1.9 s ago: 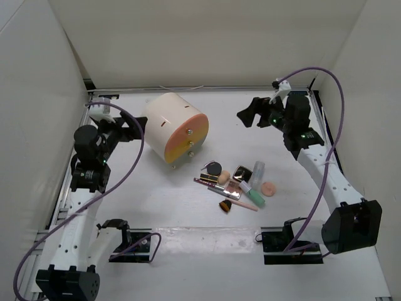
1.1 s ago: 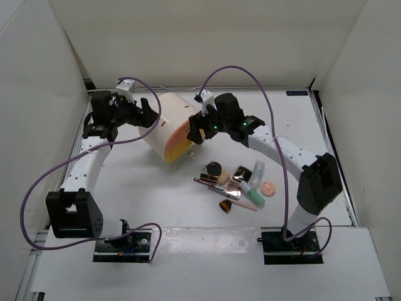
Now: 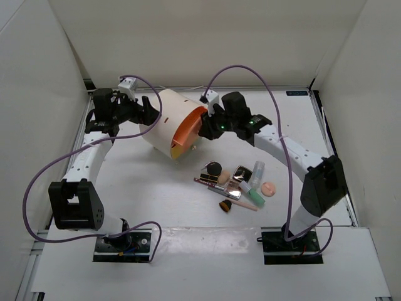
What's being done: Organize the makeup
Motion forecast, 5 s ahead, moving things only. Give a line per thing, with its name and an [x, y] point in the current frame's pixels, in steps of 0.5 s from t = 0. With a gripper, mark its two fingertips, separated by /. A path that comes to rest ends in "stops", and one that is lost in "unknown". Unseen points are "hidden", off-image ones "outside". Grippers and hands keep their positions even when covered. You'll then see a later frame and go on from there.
salmon pink drawer: [190, 127] [200, 130] stops
robot's left gripper: [145, 108]/[160, 114] [144, 110]/[159, 114] [124, 115]/[144, 111] [118, 156]/[138, 146] [122, 161]/[141, 151] [123, 162]/[142, 154] [123, 162]/[142, 154] [122, 164]/[141, 155] [124, 159]/[144, 153] [128, 160]/[148, 156] [128, 160]/[148, 157]
robot's right gripper: [200, 133]/[203, 130] [213, 141]/[218, 135] [220, 157]/[234, 144] [229, 194]/[242, 186] [226, 187]/[238, 186] [217, 174]/[230, 176] [218, 171]/[230, 174] [226, 173]/[229, 173] [242, 153]/[244, 154] [202, 113]/[205, 112] [185, 126]/[206, 118]

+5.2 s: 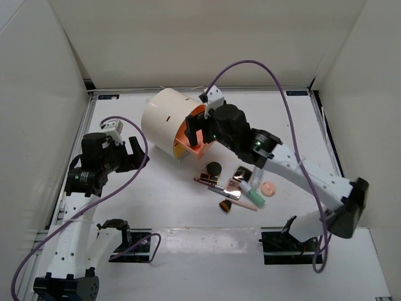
beige makeup sponge: hidden [192, 134] [192, 137] [192, 140] stops
robot's left gripper: [128, 160]/[148, 157] [128, 163]/[148, 160] [130, 168]/[150, 165] [129, 172]/[149, 169] [128, 171]/[148, 168] [129, 172]/[149, 169] [128, 174]/[148, 170] [127, 175]/[147, 172] [127, 174]/[147, 171] [126, 170]/[146, 167] [124, 165]/[145, 163]
robot's right gripper: [186, 131]/[207, 121] [212, 198]/[230, 190] [218, 206]/[234, 205] [219, 204]/[227, 204] [209, 187]/[215, 186] [211, 203]/[226, 198] [210, 199]/[224, 197] [213, 200]/[220, 199] [195, 183]/[203, 180] [193, 125]/[202, 122] [193, 122]/[216, 114]

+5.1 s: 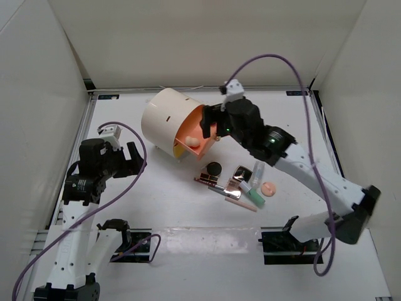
clear plastic bottle: [257, 175] [257, 175] [257, 175] [257, 175] [263, 128] [207, 113] [198, 118] [201, 123] [207, 127] stops
robot's left gripper: [125, 164]/[146, 162] [133, 170]/[152, 168] [140, 178]/[157, 173] [141, 174]/[158, 170] [139, 162]/[156, 158] [137, 162]/[155, 158] [135, 163]/[154, 159] [134, 162]/[153, 158] [134, 160]/[152, 157] [133, 157]/[152, 154] [131, 160]/[151, 157]
robot's right gripper: [201, 122]/[225, 116] [261, 161]/[282, 168] [253, 164]/[268, 169] [255, 171]/[264, 175] [260, 124]/[270, 128] [202, 110]/[211, 111] [195, 116]/[204, 118] [192, 113]/[206, 116] [210, 108]/[228, 111] [275, 172]/[289, 181] [270, 186]/[278, 193]

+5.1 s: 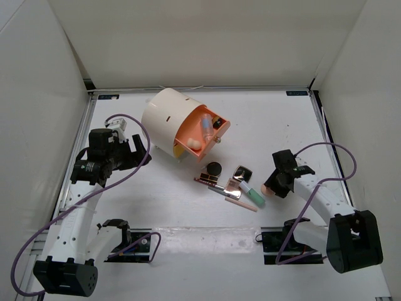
salmon pink drawer: [202, 132] [202, 132] [202, 132] [202, 132] [202, 132] [202, 132] [201, 132] [200, 132] [195, 130] [189, 124] [186, 122]
round pink powder puff: [268, 189] [269, 179] [226, 140] [199, 127] [196, 132] [196, 132] [196, 132] [195, 132] [191, 130] hidden hidden
robot's left gripper: [131, 161]/[150, 157] [130, 159]/[149, 155] [129, 145]/[149, 140] [131, 113]/[151, 112] [140, 92]/[156, 98] [146, 97]/[158, 104] [147, 98]/[160, 105] [148, 97]/[160, 105] [148, 97]/[160, 104] [155, 97]/[166, 105] [156, 96]/[167, 104]
robot's right gripper: [268, 187]/[276, 193] [271, 178]/[271, 178] [226, 114]/[227, 114] [200, 123]/[210, 121] [211, 117]/[225, 112] [242, 145]/[255, 141] [217, 159]/[224, 152] [211, 150]/[218, 143] [209, 147]/[216, 140] [191, 131]/[198, 125] [192, 133]/[201, 128]

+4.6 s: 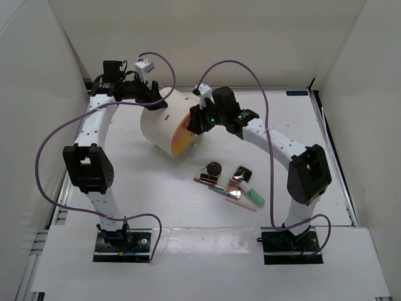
yellow drawer: [186, 138] [186, 137] [185, 137] [184, 135] [190, 136] [195, 138] stops
green tube with white cap: [253, 194] [253, 194] [253, 194] [253, 194] [253, 194] [253, 194] [253, 194] [253, 194] [249, 197] [242, 171] [219, 130]
grey makeup pencil: [223, 193] [223, 193] [223, 193] [223, 193] [223, 193] [223, 193] [223, 193] [223, 193] [223, 194] [221, 198] [219, 201]
pale pink makeup stick: [241, 204] [241, 204] [241, 204] [241, 204] [241, 204] [241, 204] [241, 204] [241, 204] [232, 211] [225, 216] [224, 216]
robot's left gripper: [156, 97]/[167, 105] [155, 96]/[167, 104] [155, 96]/[167, 104] [154, 94]/[166, 102] [153, 93]/[165, 100] [153, 92]/[165, 99] [136, 80]/[152, 84] [121, 127]/[142, 123] [136, 164]/[153, 159] [140, 160]/[156, 157] [129, 123]/[149, 120]
robot's right gripper: [188, 128]/[195, 122] [195, 140]/[203, 134] [190, 139]/[197, 133] [188, 132]/[191, 130] [197, 140]/[200, 137] [207, 151]/[212, 147] [218, 166]/[234, 154] [234, 186]/[251, 182] [242, 193]/[248, 192] [236, 167]/[243, 166] [212, 120]/[219, 120]

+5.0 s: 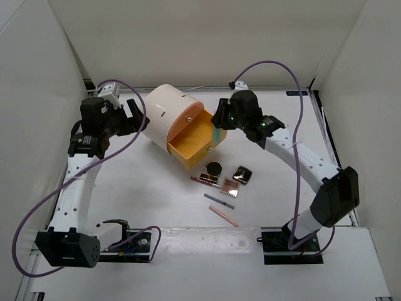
green tube with white cap: [217, 127] [202, 127] [196, 137] [193, 136] hidden [184, 134] [184, 134] [184, 134] hidden hidden hidden
black square compact: [242, 174] [242, 174] [242, 174] [242, 174] [242, 174] [242, 174] [242, 174] [252, 164] hidden hidden hidden
robot's left gripper: [129, 123]/[149, 120] [127, 122]/[147, 119] [130, 122]/[149, 121] [169, 85]/[190, 90] [243, 148]/[257, 162] [238, 166]/[254, 177] [237, 169]/[251, 177] [245, 161]/[258, 171] [218, 118]/[236, 125] [194, 128]/[212, 131] [192, 126]/[214, 131]
robot's right gripper: [212, 120]/[219, 120] [200, 117]/[206, 119] [191, 120]/[208, 126] [226, 97]/[246, 105] [312, 139]/[328, 157] [307, 143]/[323, 161] [306, 143]/[322, 160] [303, 142]/[320, 158] [287, 139]/[306, 151] [265, 143]/[286, 149] [246, 160]/[267, 159]

